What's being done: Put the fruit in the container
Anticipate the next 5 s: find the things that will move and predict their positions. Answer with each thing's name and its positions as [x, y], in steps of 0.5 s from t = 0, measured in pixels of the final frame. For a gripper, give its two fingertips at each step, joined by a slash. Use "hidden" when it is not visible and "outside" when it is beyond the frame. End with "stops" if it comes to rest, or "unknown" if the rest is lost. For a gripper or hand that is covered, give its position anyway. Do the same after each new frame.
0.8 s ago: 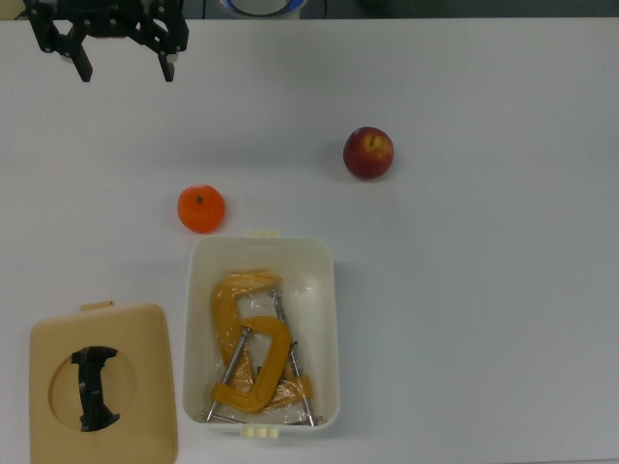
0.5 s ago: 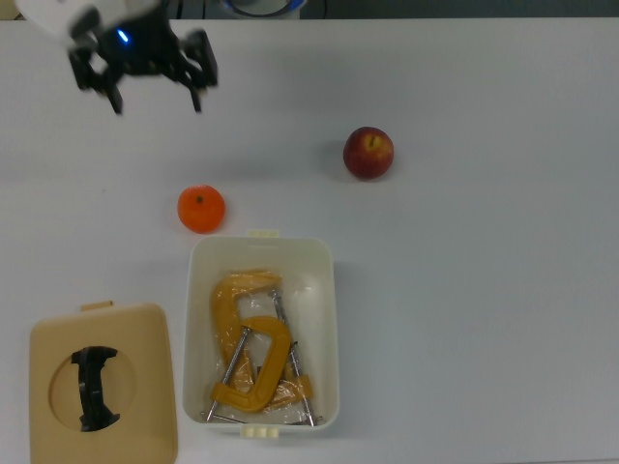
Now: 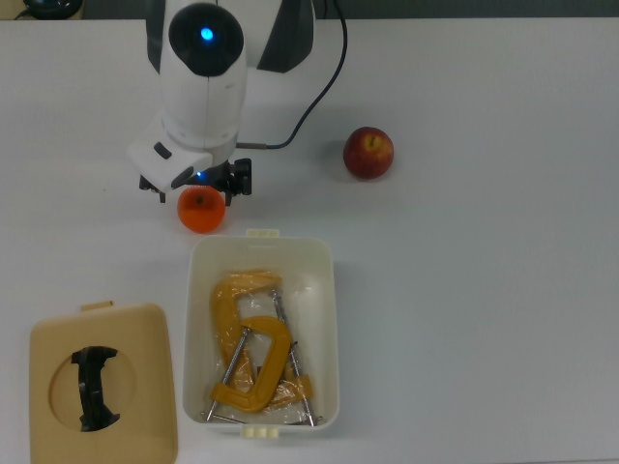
orange: [201, 209] [193, 208] [190, 206] [185, 179] [236, 247] [231, 279] [227, 304] stops
red apple: [368, 153] [368, 153] [368, 153] [368, 153] [368, 153] [368, 153] [368, 153] [368, 153] [367, 154] [362, 156] [343, 165]
gripper: [167, 199]/[226, 202] [162, 213]/[218, 217] [166, 212]/[211, 217] [159, 184]/[214, 195] [212, 251]/[264, 268] [208, 259]/[272, 284] [256, 187]/[320, 201] [321, 156]/[378, 162] [343, 150]/[395, 155] [341, 151]/[389, 155] [331, 162]/[379, 168]

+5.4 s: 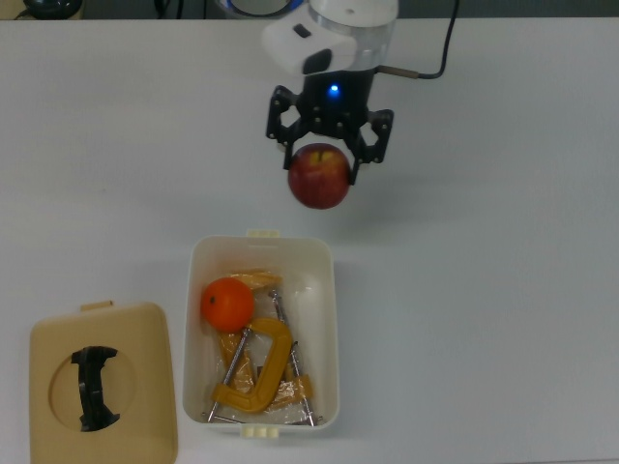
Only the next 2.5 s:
red apple: [319, 176] [247, 256] [280, 281] [303, 292] stops
gripper: [289, 167]/[348, 181] [222, 241]/[278, 261] [218, 234]/[281, 259] [217, 152]/[285, 161] [163, 102]/[234, 106] [158, 96]/[229, 101]

